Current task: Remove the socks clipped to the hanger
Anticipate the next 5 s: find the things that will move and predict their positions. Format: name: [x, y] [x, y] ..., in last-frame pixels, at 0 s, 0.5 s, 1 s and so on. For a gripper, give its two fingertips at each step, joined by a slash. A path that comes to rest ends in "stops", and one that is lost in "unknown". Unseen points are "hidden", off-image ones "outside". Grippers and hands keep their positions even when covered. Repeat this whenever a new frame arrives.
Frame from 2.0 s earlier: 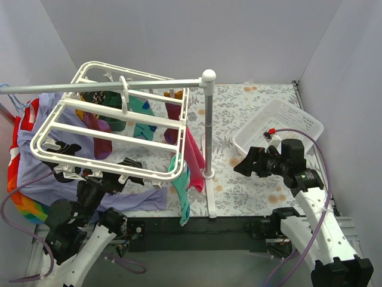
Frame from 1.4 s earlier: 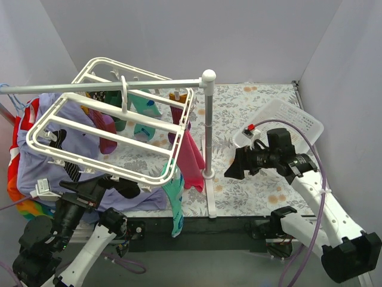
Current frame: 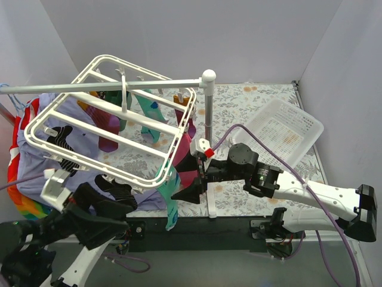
teal patterned sock: [169, 194] [166, 198] [163, 205] [159, 209] [157, 204] [155, 206] [156, 207] [157, 208] [158, 208] [158, 210] [156, 215]
black striped sock: [63, 149] [62, 144] [65, 141] [65, 141] [63, 143] [64, 142] [65, 145] [63, 144] [63, 139] [66, 144] [65, 143]
robot's left gripper: [132, 210]/[129, 224] [143, 206]/[143, 217] [145, 203]/[146, 216] [147, 200]/[149, 209] [149, 201]/[150, 201] [150, 202]/[150, 202] [151, 205]/[151, 205] [152, 205]/[152, 205] [152, 205]/[152, 205] [152, 206]/[152, 206] [152, 212]/[152, 212]
robot's right gripper: [170, 197]/[170, 173] [166, 192]/[166, 189] [164, 206]/[164, 205] [161, 207]/[161, 205] [159, 203]/[158, 197] [162, 203]/[162, 178] [153, 201]/[152, 172] [151, 198]/[148, 174] [151, 189]/[149, 176] [152, 179]/[152, 179] [154, 178]/[154, 178]

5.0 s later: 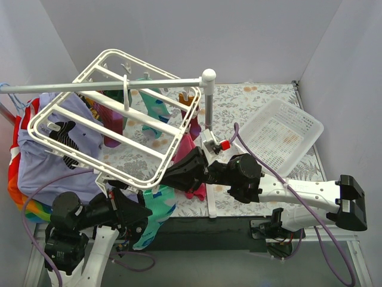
teal patterned sock: [156, 214] [156, 217] [155, 214] [155, 215] [191, 196] [215, 179] [245, 143] [269, 114] [265, 122] [264, 127] [264, 127]
black striped sock: [124, 191] [123, 186] [119, 180] [115, 177] [126, 187] [157, 189] [158, 187] [152, 182] [138, 188] [132, 190] [131, 191]
black striped sock: [65, 143] [65, 143] [63, 133] [65, 132] [66, 151] [76, 167] [77, 171] [74, 174] [70, 164] [68, 158] [66, 155]
white clip hanger: [118, 119] [117, 120] [116, 123] [116, 122] [119, 117] [127, 123] [128, 124] [126, 123] [120, 123] stops
robot's left gripper: [152, 211]/[152, 211] [151, 218]/[151, 218] [151, 217]/[151, 217] [150, 218]/[150, 218] [150, 214]/[150, 218] [150, 212]/[151, 217] [149, 211]/[150, 215] [149, 208]/[150, 211] [147, 205]/[149, 208] stops
robot's right gripper: [154, 178]/[154, 178] [156, 184]/[154, 176] [168, 213]/[162, 192] [161, 220]/[159, 211] [170, 216]/[170, 216] [207, 176]/[207, 176] [231, 155]/[231, 155] [265, 118]/[265, 118] [279, 96]/[292, 98] [235, 138]/[251, 134] [205, 188]/[210, 175]

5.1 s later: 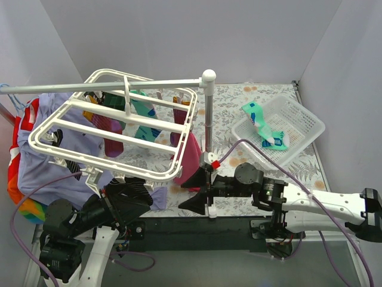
black striped sock: [131, 191] [131, 191] [130, 191] [127, 192] [125, 193] [124, 195] [130, 197] [141, 202] [143, 203] [146, 202] [152, 204]
robot's left gripper: [147, 203]/[149, 206] [147, 202]/[149, 206] [146, 202]/[148, 205] [144, 205]/[146, 208] [143, 208]/[145, 213] [136, 222]/[138, 228] [99, 222]/[103, 236] [112, 169]/[116, 177] [124, 167]/[129, 178] [130, 168]/[133, 178] [133, 167]/[134, 170]
robot's right gripper: [178, 205]/[180, 186] [156, 201]/[156, 184] [145, 208]/[144, 196] [143, 212]/[141, 201] [140, 214]/[138, 201] [139, 206]/[139, 206] [147, 213]/[147, 213] [158, 218]/[158, 218] [160, 220]/[160, 220] [162, 221]/[162, 221] [165, 223]/[165, 223]

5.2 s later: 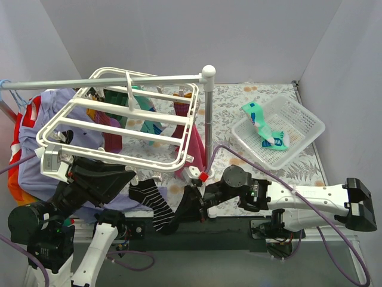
black striped sock: [154, 204] [214, 174] [268, 123] [268, 136] [267, 141] stops
black striped sock: [69, 151] [70, 151] [71, 151] [71, 151] [71, 152] [71, 152] [71, 151] [73, 149] [75, 148] [77, 154] [83, 173]
robot's left gripper: [133, 167]/[134, 170] [135, 166]/[135, 169] [136, 167]/[136, 170] [136, 167]/[136, 170] [135, 169]/[135, 172] [135, 169]/[135, 172] [134, 170]/[135, 172] [134, 168]/[133, 170] [134, 167]/[134, 169] [134, 174]/[133, 182] [115, 225]/[113, 247]
robot's right gripper: [169, 222]/[169, 222] [210, 164]/[210, 164] [266, 117]/[266, 117] [253, 127]/[268, 129] [211, 172]/[221, 164] [167, 196]/[173, 180] [114, 193]/[119, 172] [81, 187]/[89, 163] [79, 163]/[86, 153] [85, 176]/[85, 176] [86, 192]/[86, 192]

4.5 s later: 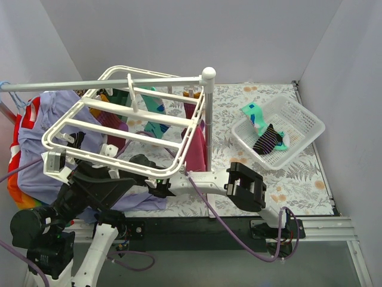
black striped sock: [78, 154] [83, 174] [104, 201] [123, 209] [129, 210] [129, 209] [126, 205] [121, 199] [122, 197] [122, 200] [131, 206]
white clip hanger: [127, 122] [127, 122] [138, 124] [143, 125] stops
robot's left gripper: [134, 171]/[133, 179] [120, 217]/[118, 237] [54, 226]/[54, 240] [74, 180]/[76, 182] [90, 185]/[94, 188] [83, 193]/[88, 194] [101, 176]/[107, 175] [99, 174]/[100, 175] [101, 173]/[103, 173] [103, 173]/[104, 172] [105, 174]/[107, 173]
robot's right gripper: [85, 173]/[85, 173] [85, 190]/[85, 190] [94, 211]/[94, 211] [129, 238]/[129, 238] [145, 234]/[145, 234] [145, 232]/[145, 232] [147, 232]/[146, 232] [152, 232]/[145, 218] [171, 222]/[173, 196] [128, 208]/[135, 176] [123, 201]/[123, 201]

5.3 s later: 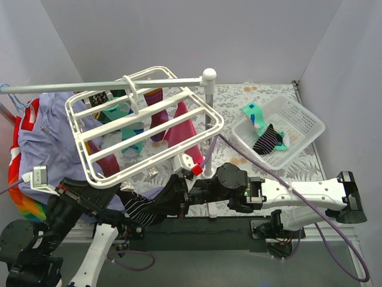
black striped sock: [140, 209] [142, 214] [144, 214] [153, 222] [172, 220] [226, 160] [257, 136] [262, 136] stops
robot's left gripper: [117, 175]/[121, 178] [113, 179]/[114, 190] [113, 179]/[114, 188] [114, 176]/[115, 181] [113, 170]/[114, 171] [115, 170]/[116, 170] [118, 171]/[118, 171] stops
robot's right gripper: [143, 211]/[143, 211] [149, 220]/[149, 220] [151, 222]/[151, 222] [152, 225]/[152, 225] [165, 218]/[165, 218] [228, 145]/[228, 145] [254, 123]/[266, 125] [234, 144]/[251, 142] [187, 192]/[198, 175] [122, 179]/[133, 159] [95, 173]/[106, 152]

